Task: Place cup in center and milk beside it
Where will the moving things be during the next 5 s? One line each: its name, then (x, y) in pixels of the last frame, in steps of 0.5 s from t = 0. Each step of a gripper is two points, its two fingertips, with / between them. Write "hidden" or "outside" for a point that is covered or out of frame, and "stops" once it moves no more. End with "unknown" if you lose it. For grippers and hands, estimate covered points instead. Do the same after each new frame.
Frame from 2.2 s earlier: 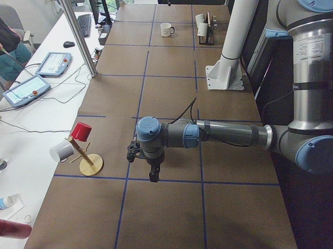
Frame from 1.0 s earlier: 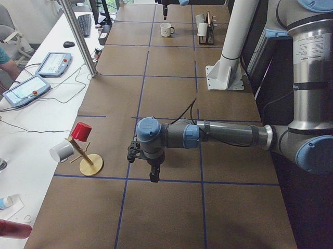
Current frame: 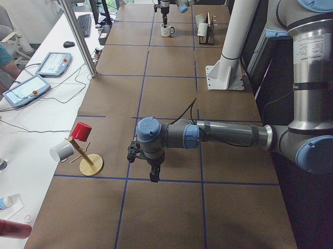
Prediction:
white mug with dark handle: (166, 30) (166, 30) (165, 30) (161, 42) (157, 53) (158, 58) (158, 64) (158, 68) stops
robot's left gripper: (157, 179)/(161, 161) (157, 179)/(161, 161) (157, 179)/(161, 161) (157, 179)/(161, 161) (157, 178)/(160, 160) (157, 178)/(160, 160) (157, 178)/(160, 160) (157, 178)/(160, 160) (157, 177)/(160, 159) (152, 173)/(156, 155) (136, 160)/(143, 144)
robot's right gripper: (165, 30)/(164, 26) (165, 30)/(164, 28) (163, 29)/(163, 29) (156, 35)/(156, 34) (156, 52)/(156, 51) (156, 61)/(156, 61) (157, 63)/(157, 63) (157, 65)/(157, 65) (155, 65)/(155, 61) (147, 45)/(148, 39) (148, 22)/(146, 17)

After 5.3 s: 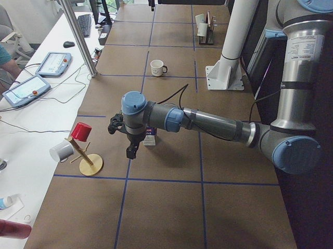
blue and white milk carton: (149, 131) (149, 131) (149, 131) (149, 131) (149, 131) (148, 131) (148, 120) (149, 98) (150, 76) (152, 74) (154, 72)
robot's left gripper: (134, 157)/(142, 141) (134, 143)/(142, 127) (141, 127)/(145, 112) (145, 125)/(146, 112) (145, 132)/(147, 120) (144, 133)/(146, 122) (142, 123)/(143, 118) (143, 94)/(144, 89) (148, 72)/(148, 68) (153, 67)/(154, 64) (153, 67)/(153, 64)
robot's right gripper: (153, 13)/(150, 8) (165, 8)/(163, 3) (167, 8)/(165, 3) stops

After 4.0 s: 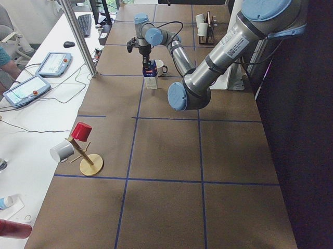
blue and white milk carton: (150, 75) (152, 74) (154, 72) stops
robot's left gripper: (148, 71)/(148, 68) (153, 67)/(154, 64) (153, 67)/(153, 64) (151, 69)/(153, 61) (147, 65)/(149, 57) (141, 89)/(147, 79) (139, 128)/(146, 114) (153, 163)/(159, 147) (159, 180)/(165, 163) (159, 179)/(164, 161) (161, 185)/(165, 167)

